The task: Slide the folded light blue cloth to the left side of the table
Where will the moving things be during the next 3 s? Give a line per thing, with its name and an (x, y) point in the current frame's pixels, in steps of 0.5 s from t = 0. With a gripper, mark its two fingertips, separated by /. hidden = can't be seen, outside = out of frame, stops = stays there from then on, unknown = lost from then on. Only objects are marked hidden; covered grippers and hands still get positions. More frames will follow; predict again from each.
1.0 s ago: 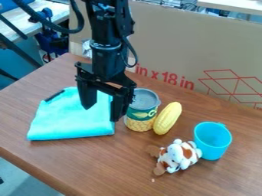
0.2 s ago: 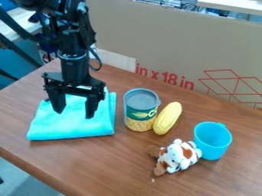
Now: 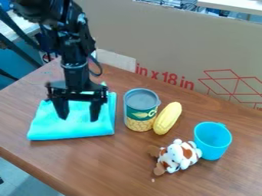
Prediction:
folded light blue cloth: (75, 115) (75, 115) (70, 117) (33, 115) (25, 115) stops
black robot gripper: (64, 119)/(94, 121) (67, 122)/(94, 124) (62, 126)/(87, 129) (17, 116)/(43, 119) (4, 112)/(29, 114) (1, 113)/(25, 117) (0, 96)/(20, 101)

